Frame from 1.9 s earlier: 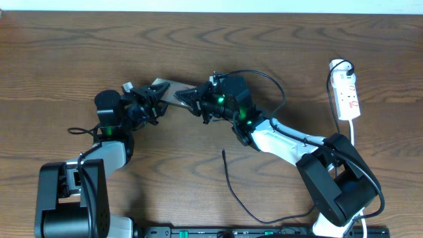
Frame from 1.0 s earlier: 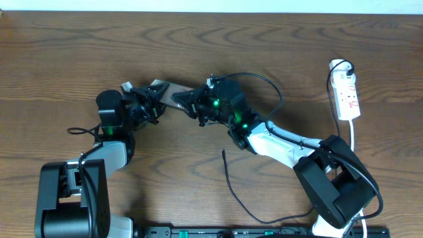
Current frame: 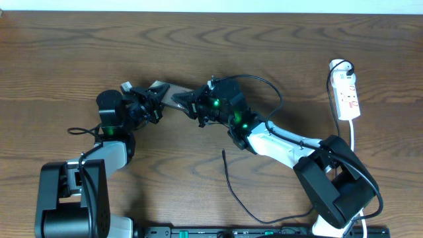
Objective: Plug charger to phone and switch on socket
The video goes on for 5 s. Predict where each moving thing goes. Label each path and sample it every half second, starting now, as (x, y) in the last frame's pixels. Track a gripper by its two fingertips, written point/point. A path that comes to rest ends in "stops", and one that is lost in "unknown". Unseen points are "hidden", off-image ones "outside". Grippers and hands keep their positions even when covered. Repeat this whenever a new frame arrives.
Galaxy phone: (173, 97) (172, 98) (165, 96) (159, 102) (157, 111) (142, 110) (127, 107) stops
robot's left gripper: (168, 87)/(168, 86) (168, 88)/(167, 87) (165, 87)/(165, 86) (148, 89)/(148, 88) (159, 95)/(159, 95) (146, 94)/(146, 94) (123, 91)/(123, 90) stops
robot's right gripper: (174, 98)/(174, 98) (172, 93)/(175, 103) (170, 88)/(179, 111) (188, 86)/(201, 101) (188, 98)/(206, 98) (223, 97)/(250, 98) (222, 142)/(251, 141) (213, 159)/(241, 158) (220, 157)/(243, 158) (220, 157)/(242, 158) (218, 157)/(240, 158)

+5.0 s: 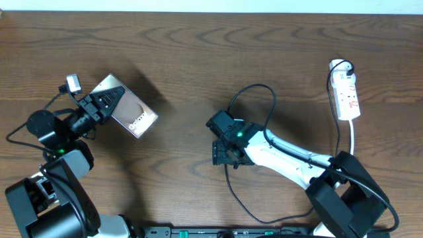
robot's right gripper: (218, 157)/(240, 158) (219, 158)/(239, 158) (222, 157)/(236, 157) (226, 157)/(231, 157) (227, 156)/(229, 156) (230, 158)/(230, 158) (229, 166)/(232, 166) (228, 165)/(231, 165) (228, 162)/(231, 162) stops

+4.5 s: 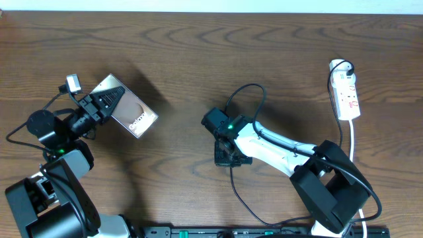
Galaxy phone: (124, 106) (124, 106) (124, 106) (124, 106) (124, 106) (125, 107) (127, 109) (131, 112) (140, 115) (147, 114) (148, 113)
black charging cable: (302, 218) (302, 218) (302, 218) (302, 218) (293, 209) (288, 205) (284, 202) (280, 198) (278, 196) stops
robot's left gripper: (122, 90)/(122, 89) (122, 90)/(122, 89) (122, 90)/(122, 89) (122, 90)/(122, 89) (122, 90)/(122, 89) (123, 91)/(123, 90) (125, 93)/(125, 92) (126, 94)/(126, 94) (143, 98)/(143, 98) (150, 97)/(150, 97) (150, 96)/(150, 96)
robot's right gripper: (230, 162)/(230, 162) (231, 163)/(231, 163) (231, 169)/(231, 169) (230, 172)/(230, 172) (195, 156)/(195, 156) (185, 163)/(185, 163) (179, 159)/(179, 159) (175, 158)/(175, 158) (173, 156)/(173, 156) stops

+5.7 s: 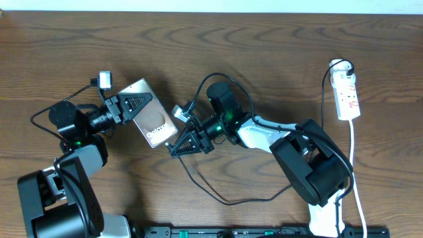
Galaxy phone: (148, 113) (148, 113) (148, 114) (149, 114) (151, 113) (150, 113) (149, 111) (147, 109) (145, 105) (143, 101) (145, 98)
black charging cable: (278, 194) (278, 194) (278, 194) (278, 194) (278, 194) (277, 194) (277, 193) (276, 192) (276, 190) (274, 188) (274, 186)
robot's left gripper: (150, 96)/(150, 96) (150, 97)/(150, 97) (150, 97)/(150, 97) (152, 97)/(152, 97) (153, 97)/(153, 97) (153, 97)/(153, 96) (153, 96)/(153, 96) (151, 93)/(151, 93) (149, 89)/(149, 89) (145, 84)/(146, 84) (149, 81)/(149, 81)
robot's right gripper: (172, 153)/(172, 153) (172, 153)/(172, 153) (173, 151)/(173, 151) (173, 151)/(173, 151) (173, 151)/(173, 151) (173, 150)/(173, 150) (173, 150)/(173, 150) (170, 146)/(170, 146) (169, 142)/(169, 142) (167, 137)/(167, 137) (166, 135)/(166, 135)

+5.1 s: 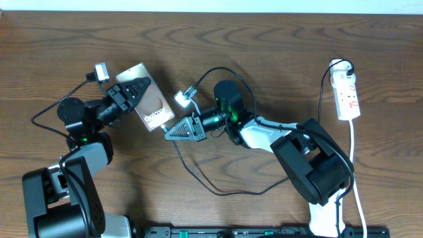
Galaxy phone: (145, 97) (145, 96) (144, 94) (140, 94) (137, 93) (137, 91) (137, 89) (136, 88) (136, 87) (136, 88) (127, 91)
black charging cable: (274, 185) (274, 185) (274, 185) (274, 184) (274, 183) (275, 183) (275, 181) (274, 180) stops
robot's left gripper: (149, 81)/(149, 80) (148, 80)/(148, 80) (147, 78)/(147, 78) (144, 78)/(144, 78) (135, 78)/(135, 78) (137, 78)/(137, 77) (137, 76)/(137, 76) (136, 76)/(136, 75) (135, 75)/(135, 74) (138, 76)/(138, 76) (127, 79)/(127, 79)
robot's right gripper: (166, 135)/(166, 135) (165, 134)/(165, 134) (167, 129)/(167, 129) (168, 126)/(168, 126) (169, 120)/(169, 120) (169, 119)/(169, 119) (170, 117)/(170, 117) (169, 113)/(169, 113) (169, 110)/(169, 110) (168, 106)/(168, 106) (171, 108)/(171, 108)

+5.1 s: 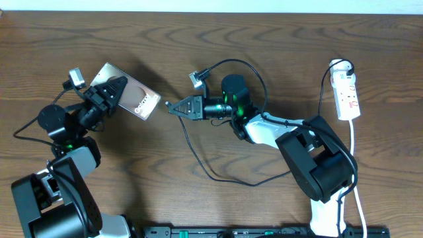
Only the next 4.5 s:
Galaxy phone: (126, 91) (126, 92) (124, 93) (121, 98) (122, 103) stops
black charging cable: (274, 177) (273, 178) (275, 182) (294, 190) (317, 195) (325, 202) stops
robot's left gripper: (125, 80)/(125, 79) (126, 80)/(126, 80) (124, 80)/(124, 80) (117, 84)/(117, 84) (124, 91)/(124, 91) stops
robot's right gripper: (170, 109)/(170, 109) (165, 116)/(165, 116) (169, 119)/(169, 119) (197, 126)/(197, 126) (233, 125)/(233, 125) (253, 136)/(254, 136) (237, 145)/(266, 145) (237, 138)/(258, 141) (245, 142)/(254, 142) (242, 136)/(252, 137)

